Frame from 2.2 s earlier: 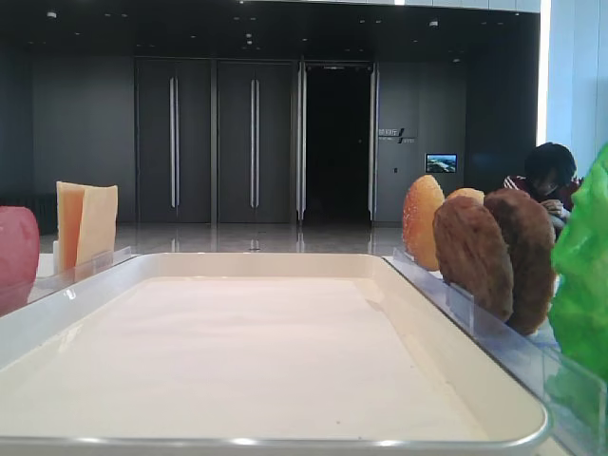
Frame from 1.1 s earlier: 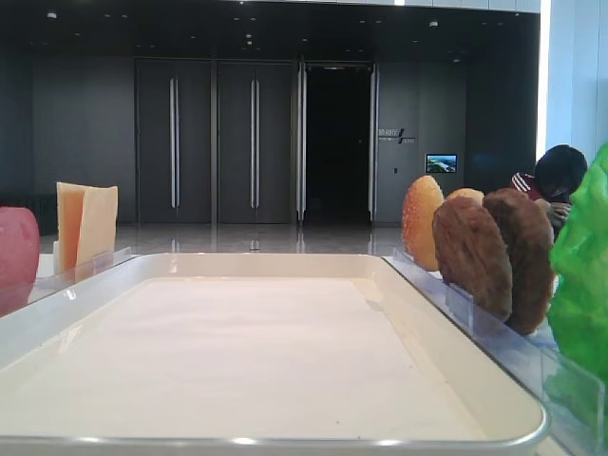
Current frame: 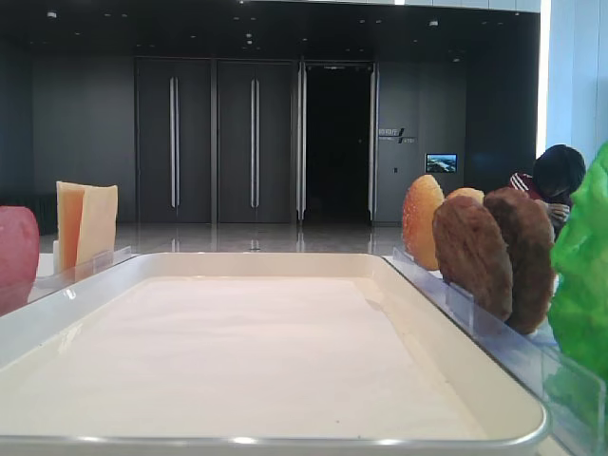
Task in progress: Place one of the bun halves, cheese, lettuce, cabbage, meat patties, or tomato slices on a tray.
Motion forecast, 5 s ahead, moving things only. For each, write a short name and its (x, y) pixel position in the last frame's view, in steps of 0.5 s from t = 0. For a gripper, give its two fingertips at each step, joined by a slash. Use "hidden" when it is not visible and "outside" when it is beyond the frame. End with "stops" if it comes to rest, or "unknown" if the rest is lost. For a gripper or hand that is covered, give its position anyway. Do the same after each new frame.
toasted bun half: hidden hidden hidden hidden hidden hidden hidden hidden hidden (90, 52) (160, 113)
robot's left gripper: outside outside outside outside outside outside outside outside outside (53, 13)/outside (137, 63)/(152, 34)

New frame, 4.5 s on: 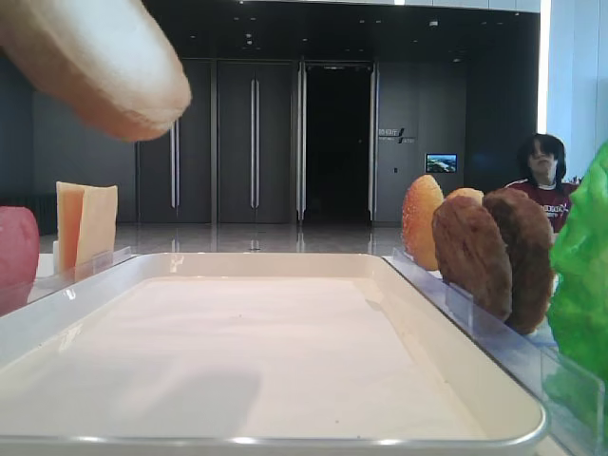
toasted bun half: (87, 49) (157, 111) (226, 172) (250, 238) (267, 289) (248, 316) (229, 342) (224, 349) stops
robot's left gripper: (51, 9)/outside (133, 60)/(148, 31) (205, 173)/(217, 148) (233, 247)/(244, 223) (241, 286)/(254, 264) (227, 306)/(242, 284) (164, 332)/(221, 271) (142, 262)/(202, 199) outside/(58, 128) outside outside

